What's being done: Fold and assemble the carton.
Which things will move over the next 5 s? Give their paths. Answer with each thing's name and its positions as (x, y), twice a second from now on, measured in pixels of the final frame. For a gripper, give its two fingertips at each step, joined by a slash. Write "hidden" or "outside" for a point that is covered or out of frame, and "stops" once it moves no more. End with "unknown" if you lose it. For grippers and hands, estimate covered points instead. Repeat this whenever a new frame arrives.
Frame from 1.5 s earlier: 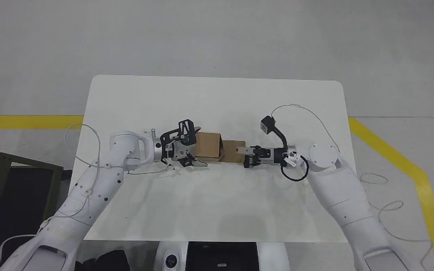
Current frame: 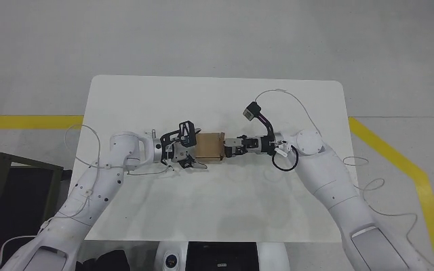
robot's right gripper: (226, 142)/(221, 148) (224, 143)/(221, 150) (218, 149)/(220, 152) (217, 154)/(219, 156) (219, 157)/(221, 157) (216, 155)/(218, 156) (217, 155)/(218, 155) (219, 154)/(219, 154) (217, 155)/(217, 155) (215, 152)/(217, 154) (220, 149)/(222, 151)

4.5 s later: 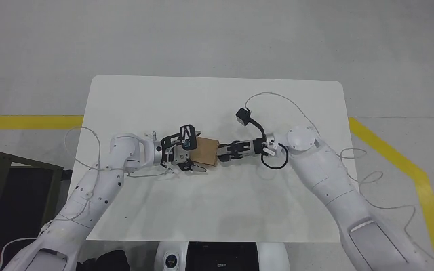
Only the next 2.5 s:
robot's left gripper: (200, 133)/(205, 172) (198, 133)/(204, 172) (182, 115)/(193, 155) (155, 87)/(181, 118) (137, 74)/(166, 102) (133, 72)/(163, 99)
robot's right gripper: (215, 152)/(217, 154) (220, 149)/(222, 151) (244, 139)/(243, 138) (277, 121)/(280, 108) (302, 101)/(313, 90) (300, 99)/(311, 88)

